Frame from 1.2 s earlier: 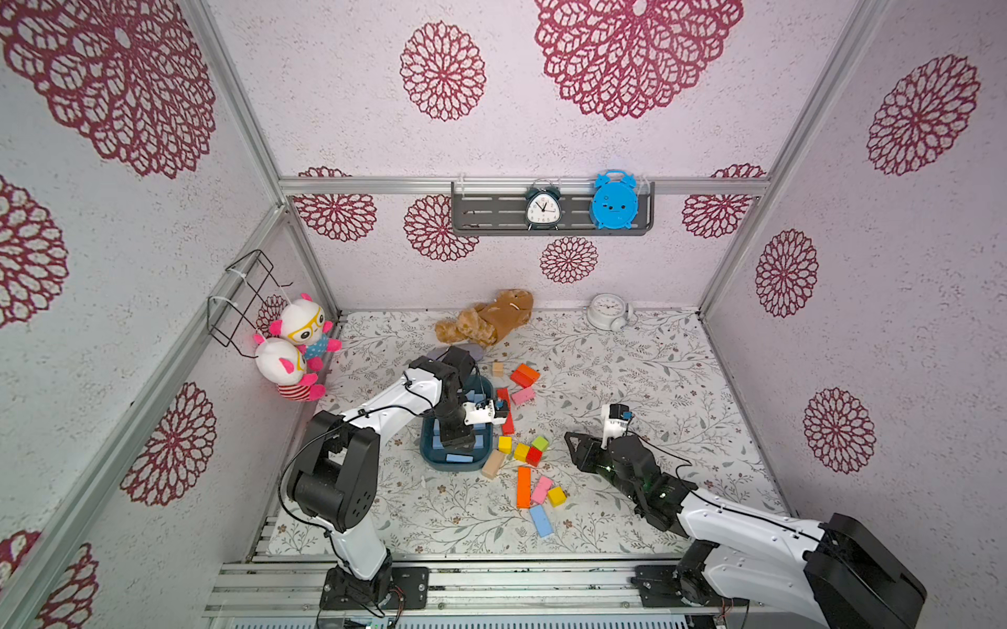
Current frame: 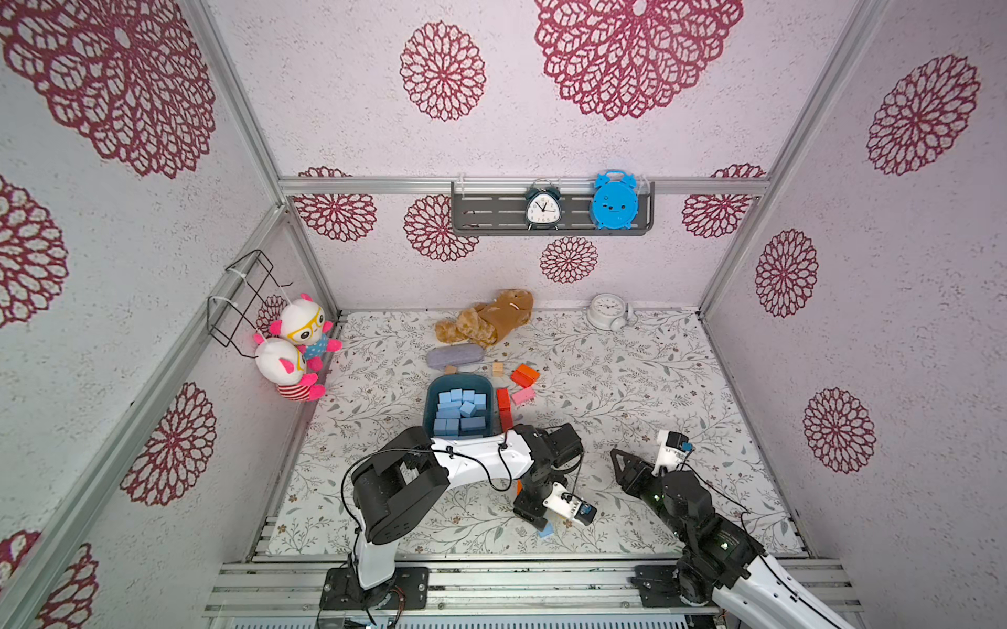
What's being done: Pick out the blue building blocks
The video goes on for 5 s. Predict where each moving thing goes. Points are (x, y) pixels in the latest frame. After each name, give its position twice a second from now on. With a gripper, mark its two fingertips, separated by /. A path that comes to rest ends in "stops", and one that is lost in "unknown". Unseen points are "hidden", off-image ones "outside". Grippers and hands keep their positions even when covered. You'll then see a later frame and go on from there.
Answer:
light blue rectangular block: (541, 520) (544, 520) (534, 489) (470, 424) stops
robot's left gripper: (554, 503)/(539, 529) (545, 514)/(537, 529) (537, 474)/(533, 487) (464, 421)/(465, 434) (460, 418)/(462, 430) (464, 404)/(471, 430) (370, 391)/(409, 397) (365, 405)/(404, 401) (341, 390)/(379, 378) stops
robot's right gripper: (611, 453)/(623, 459) (606, 457)/(619, 463) (576, 447)/(590, 450) (531, 439)/(544, 437) (515, 433)/(529, 429) (516, 430)/(533, 426) (585, 366)/(623, 371) (628, 380)/(668, 380) (642, 407)/(682, 409) (646, 398)/(686, 401) (646, 397)/(686, 400)

